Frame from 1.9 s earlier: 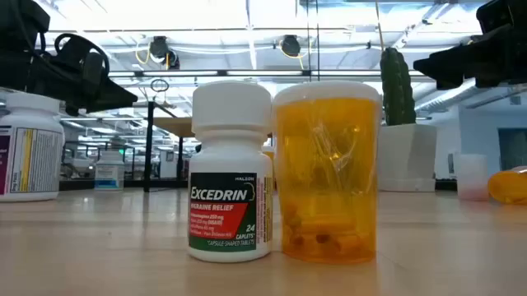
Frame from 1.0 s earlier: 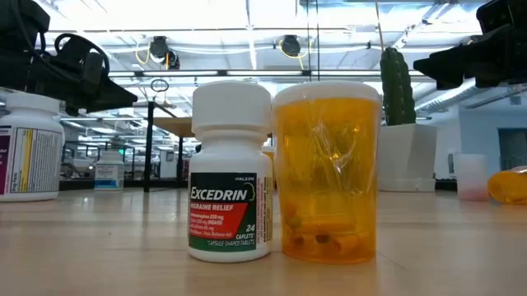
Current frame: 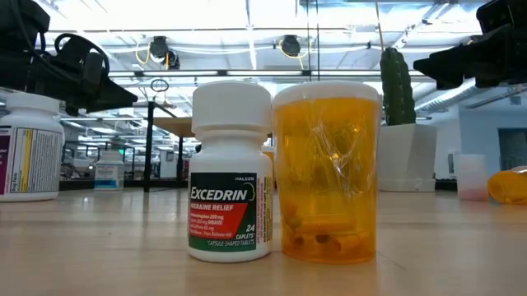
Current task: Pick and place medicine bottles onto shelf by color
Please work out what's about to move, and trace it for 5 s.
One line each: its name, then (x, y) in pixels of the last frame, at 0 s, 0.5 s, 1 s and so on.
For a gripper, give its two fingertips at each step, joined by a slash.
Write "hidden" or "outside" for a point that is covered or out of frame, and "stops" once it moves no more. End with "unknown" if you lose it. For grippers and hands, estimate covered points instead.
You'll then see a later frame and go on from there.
robot's left gripper: (134, 104)/(139, 100) (134, 104)/(139, 100) (134, 104)/(139, 100) (134, 103)/(139, 97) (141, 85)/(138, 74) (109, 56)/(102, 43) (54, 101)/(50, 88) (69, 105)/(68, 95) (100, 78)/(88, 66) (79, 89)/(35, 79) (69, 95)/(12, 83)
robot's right gripper: (430, 65)/(417, 71) (430, 65)/(417, 70) (430, 63)/(417, 70) (413, 49)/(407, 57) (408, 31)/(406, 39) (396, 18)/(394, 32) (366, 39)/(368, 55) (360, 28)/(364, 42) (366, 14)/(372, 30) (356, 33)/(359, 50) (355, 39)/(352, 63)

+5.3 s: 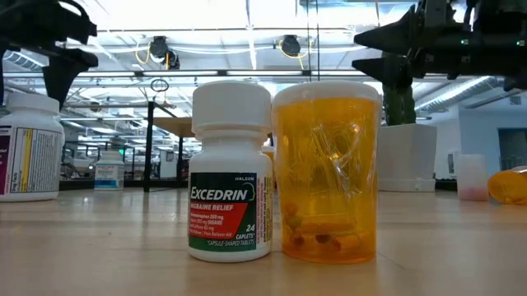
white bottle with maroon label: (27, 148) (29, 148) (109, 73) (181, 69) (193, 85) (191, 100) (194, 103) (199, 104) stops
robot's left gripper: (57, 113)/outside (50, 114)/(17, 109) (110, 50)/(105, 33) (181, 46)/(182, 39) (185, 85)/(191, 83) (184, 87)/(189, 85) (186, 87)/(193, 85) (187, 84)/(195, 83) (165, 52)/(178, 49) (124, 90)/(134, 93) (105, 130)/(116, 136)
robot's right gripper: (353, 39)/(352, 62) (354, 29)/(353, 50) (353, 33)/(353, 53) (351, 45)/(352, 60) (349, 63)/(352, 73) (348, 65)/(352, 75) (348, 65)/(352, 75) (348, 64)/(352, 74) (347, 69)/(352, 78) stops

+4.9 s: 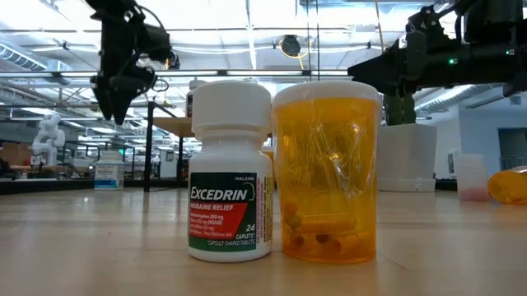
small white bottle with teal label: (110, 170) (110, 170) (110, 170) (109, 170) (102, 170) (99, 137) (146, 79) (188, 86) (191, 105) stops
robot's left gripper: (109, 122)/(119, 128) (104, 147)/(117, 155) (105, 152)/(120, 159) (109, 155)/(116, 158) (104, 158)/(110, 161) (101, 123)/(107, 127) (144, 63)/(153, 61) (183, 77)/(192, 76) (185, 97)/(195, 97) (183, 98)/(196, 98) (180, 97)/(195, 97)
robot's right gripper: (347, 72)/(352, 81) (347, 72)/(352, 80) (347, 72)/(352, 81) (347, 72)/(352, 81) (347, 69)/(352, 78) (347, 68)/(352, 77) (347, 64)/(352, 75) (348, 58)/(353, 70) (347, 65)/(352, 74) stops

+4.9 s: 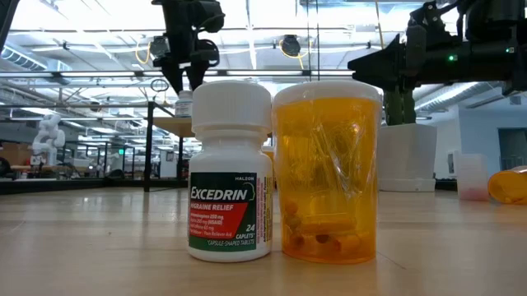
robot's left gripper: (182, 97)/(197, 98) (186, 96)/(200, 96) (183, 91)/(195, 90) (172, 83)/(181, 83) (183, 104)/(183, 104) (195, 106)/(195, 106) (204, 101)/(205, 101) (185, 66)/(185, 66) (176, 89)/(176, 89) (173, 103)/(173, 103) (174, 110)/(174, 110)

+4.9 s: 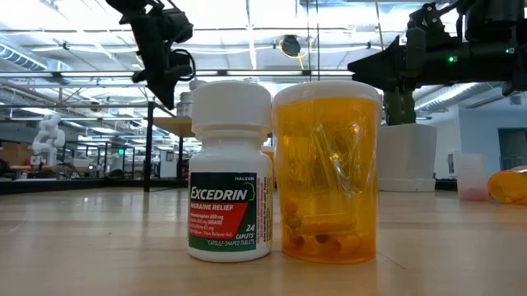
robot's left gripper: (173, 110)/(173, 110) (179, 108)/(180, 108) (176, 101)/(176, 101) (213, 75)/(213, 75) (210, 99)/(210, 99) (204, 102)/(204, 102) (201, 72)/(201, 72) (132, 42)/(134, 32) (95, 103)/(89, 94) (102, 130)/(92, 122) outside
robot's right gripper: (347, 68)/(352, 77) (347, 68)/(352, 77) (347, 68)/(352, 77) (347, 63)/(352, 73) (347, 61)/(352, 72) (347, 63)/(352, 73) (347, 62)/(352, 72) (354, 36)/(349, 52) (337, 6)/(334, 26) outside/(300, 23) outside

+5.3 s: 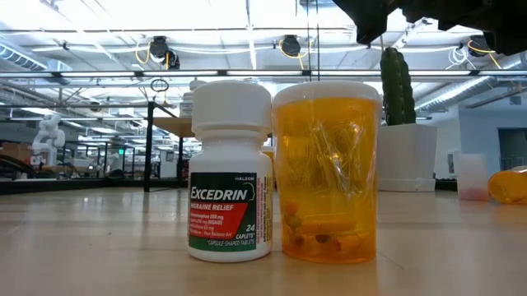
white bottle with blue label: hidden hidden hidden hidden hidden hidden (87, 80) (115, 85) (150, 93) (184, 100) (191, 102)
robot's left gripper: outside outside outside outside outside outside (59, 76)/(33, 67) (179, 68)/(176, 67) (183, 84)/(182, 84) (186, 96)/(185, 95) (185, 96)/(184, 95)
robot's right gripper: outside outside outside/(313, 4) outside/(310, 16) outside/(310, 16) outside/(310, 14) outside/(310, 13) (308, 24)/(302, 44) (313, 36)/(304, 55) stops

